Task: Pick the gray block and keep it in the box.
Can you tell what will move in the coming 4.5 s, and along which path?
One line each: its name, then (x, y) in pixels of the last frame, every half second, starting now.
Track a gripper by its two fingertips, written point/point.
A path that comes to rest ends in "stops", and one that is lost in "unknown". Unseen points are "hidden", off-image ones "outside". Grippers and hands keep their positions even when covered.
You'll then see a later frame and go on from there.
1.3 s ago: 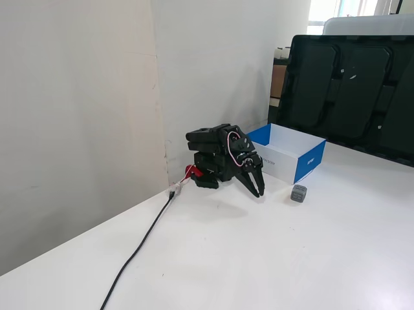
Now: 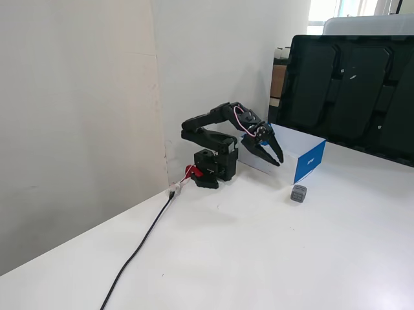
gray block: (298, 193) (298, 193) (298, 193) (298, 187) (294, 145) (284, 144) hidden hidden hidden hidden
black robot gripper: (279, 166)/(282, 162) (284, 177)/(301, 173) (289, 191)/(308, 190) (290, 189)/(307, 191) (289, 150)/(301, 147) (282, 124)/(292, 113) (285, 134)/(293, 126) (285, 164)/(290, 161) (276, 190)/(279, 188) (268, 192)/(272, 189)

